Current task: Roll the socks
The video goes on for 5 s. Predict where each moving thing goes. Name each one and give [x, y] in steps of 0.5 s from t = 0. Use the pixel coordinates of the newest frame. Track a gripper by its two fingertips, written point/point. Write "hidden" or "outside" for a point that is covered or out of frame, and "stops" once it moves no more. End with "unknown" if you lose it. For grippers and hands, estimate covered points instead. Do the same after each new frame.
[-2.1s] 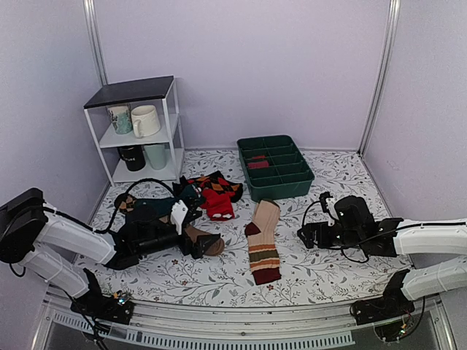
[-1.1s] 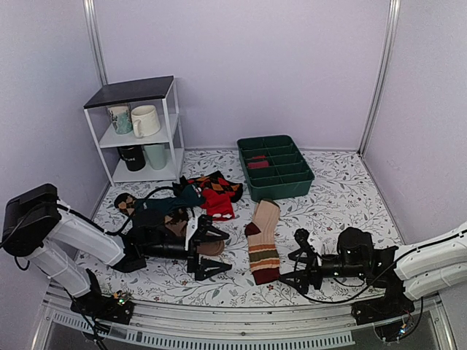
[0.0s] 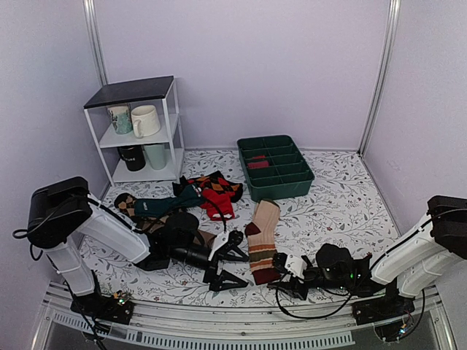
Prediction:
robot's left gripper: [248, 259]/[246, 285] [252, 260]/[249, 285] [249, 263]/[245, 288] [245, 256]/[243, 282] [245, 263]/[243, 289] [254, 263]/[253, 287] [257, 268]/[257, 280] [256, 275]/[256, 276] [255, 278]/[255, 278] stops
robot's right gripper: [268, 284]/[273, 270] [266, 286]/[270, 272] [265, 280]/[267, 277] [270, 276]/[270, 276] [264, 270]/[264, 270] [265, 274]/[265, 274] [265, 274]/[265, 274] [263, 274]/[266, 273] [275, 270]/[280, 260] [272, 282]/[275, 264] [265, 291]/[267, 274]

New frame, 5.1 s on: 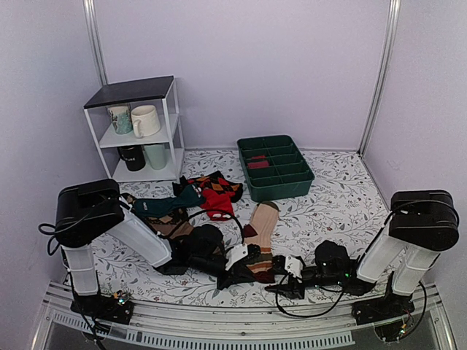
robot's left gripper: [253, 279]/[253, 280] [254, 280]/[254, 280] [230, 263]/[234, 285] [242, 272]/[243, 294] [247, 277]/[248, 287] [247, 282]/[247, 282] [247, 283]/[247, 283] [249, 283]/[249, 283] [249, 283]/[249, 283] [249, 283]/[249, 283] [238, 270]/[240, 277]
robot's right gripper: [265, 289]/[268, 272] [264, 278]/[265, 276] [256, 281]/[257, 280] [259, 280]/[259, 280] [258, 282]/[259, 282] [257, 283]/[258, 281] [270, 280]/[274, 272] [266, 292]/[269, 274] [257, 292]/[259, 274] [257, 284]/[258, 279] [256, 278]/[256, 276]

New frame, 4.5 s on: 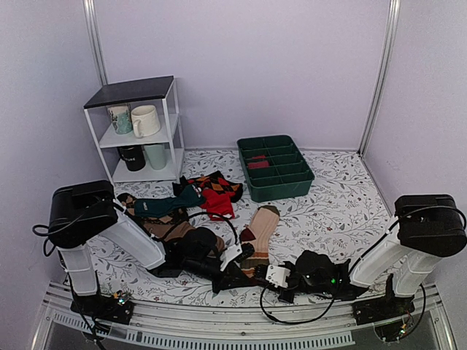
robot's left gripper: [249, 283]/[249, 283] [238, 270]/[240, 277] [232, 270]/[234, 293] [243, 282]/[241, 301] [246, 282]/[245, 301] [248, 283]/[247, 297] [248, 282]/[248, 294] [248, 287]/[248, 288] [251, 287]/[251, 288] stops
robot's right gripper: [257, 284]/[258, 279] [256, 278]/[256, 276] [252, 286]/[253, 285] [254, 288]/[255, 288] [255, 289]/[255, 289] [255, 290]/[256, 289] [255, 290]/[256, 290] [255, 289]/[257, 287] [274, 284]/[277, 271] [258, 294]/[259, 276] [261, 298]/[263, 284]

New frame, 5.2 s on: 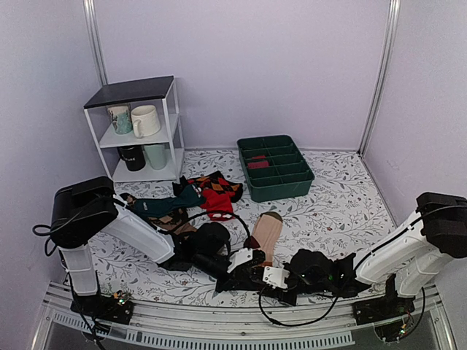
robot's left gripper: [253, 288]/[253, 288] [243, 279]/[244, 285] [231, 274]/[231, 285] [239, 280]/[238, 293] [246, 284]/[244, 298] [248, 288]/[247, 294] [248, 293]/[248, 294] [250, 293]/[250, 294] [250, 294]/[250, 295] [250, 294]/[250, 295] [233, 278]/[233, 286]
robot's right gripper: [258, 294]/[260, 282] [254, 289]/[254, 287] [256, 288]/[257, 287] [258, 290]/[258, 290] [258, 291]/[259, 291] [259, 292]/[259, 292] [260, 288]/[263, 285] [274, 290]/[277, 274] [265, 300]/[268, 284] [262, 295]/[263, 290] [261, 296]/[263, 293]

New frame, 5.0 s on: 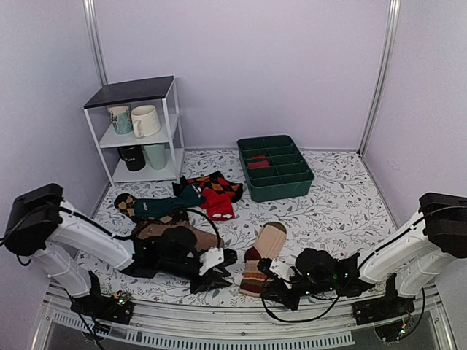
robot's left gripper: [230, 277]/[231, 285] [239, 279]/[238, 292] [240, 285]/[238, 298] [241, 293]/[241, 294] [246, 291]/[246, 292] [245, 291]/[245, 292] [245, 291]/[245, 292] [245, 291]/[244, 292] [228, 273]/[228, 283] [232, 274]/[230, 292] [235, 271]/[234, 288]
robot's right gripper: [262, 296]/[263, 293] [254, 298]/[255, 295] [254, 298]/[255, 296] [254, 298]/[255, 296] [267, 289]/[273, 278] [264, 302]/[267, 283] [258, 301]/[260, 286] [256, 297]/[257, 290] [254, 290]/[255, 287] [250, 282]/[250, 281] [249, 283]/[249, 282]

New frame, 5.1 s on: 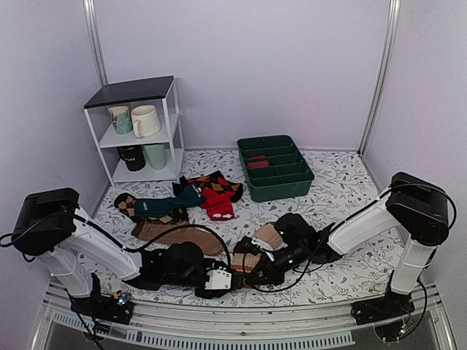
beige striped socks: [255, 253] [255, 253] [255, 253] [254, 253] [254, 253] [253, 253] [248, 254] [245, 256] stops
robot's left gripper: [236, 272]/[234, 289] [238, 281]/[238, 284] [239, 282]/[239, 284] [242, 283]/[242, 285] [241, 284]/[241, 285] [241, 284]/[241, 285] [230, 278]/[231, 282] [212, 269]/[212, 277] [223, 280]/[222, 291] [232, 284]/[231, 296] [234, 280]/[234, 297]
robot's right gripper: [249, 283]/[249, 282] [249, 283]/[249, 283] [256, 279]/[259, 270] [267, 280]/[269, 263] [256, 292]/[255, 276] [251, 284]/[251, 278] [243, 284]/[243, 282] [244, 286]/[244, 286] [247, 285]/[247, 285] stops

